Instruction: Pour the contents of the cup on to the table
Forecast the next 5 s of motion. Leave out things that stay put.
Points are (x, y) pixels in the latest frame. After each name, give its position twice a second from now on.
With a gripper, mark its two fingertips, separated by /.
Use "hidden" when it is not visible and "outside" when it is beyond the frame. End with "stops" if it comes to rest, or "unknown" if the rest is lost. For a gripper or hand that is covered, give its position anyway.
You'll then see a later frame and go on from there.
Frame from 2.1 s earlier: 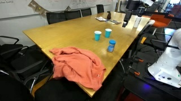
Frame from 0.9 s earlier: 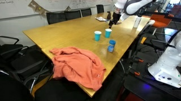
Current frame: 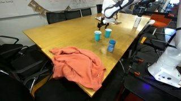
teal paper cup: (98, 36) (98, 36) (98, 36) (98, 36) (97, 36) (96, 33) (96, 31) (99, 31) (101, 31) hidden hidden
small wrapped candies: hidden hidden hidden hidden hidden hidden (95, 31) (98, 32) hidden hidden (99, 49)
gripper: (105, 28)/(100, 30) (104, 30)/(98, 31) (104, 32)/(99, 33) (103, 35)/(99, 36) (100, 34)/(100, 34) (98, 31)/(98, 31) (98, 29)/(98, 29) (101, 29)/(101, 29) (102, 29)/(102, 29) (102, 28)/(102, 28) (102, 27)/(102, 27)

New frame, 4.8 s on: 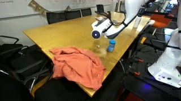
teal paper cup: hidden hidden hidden hidden hidden (106, 29) (106, 30) (104, 33) (100, 31) (97, 32) (95, 32)
small wrapped candies: (98, 47) (101, 53) (101, 53) (100, 50) (97, 48) stops
gripper: (102, 27)/(102, 28) (101, 27)/(101, 27) (101, 26)/(101, 26) (102, 25)/(102, 25) (102, 26)/(102, 26) (107, 26)/(106, 26) (108, 27)/(108, 27) (107, 30)/(107, 30) (103, 30)/(103, 30) (101, 29)/(101, 29) (98, 31)/(98, 31)

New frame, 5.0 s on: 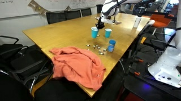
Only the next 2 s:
teal paper cup: (95, 32) (93, 35) (92, 37) stops
gripper: (98, 31)/(98, 31) (96, 33)/(96, 33) (96, 35)/(95, 35) (97, 32)/(93, 31) (103, 21)/(97, 20)

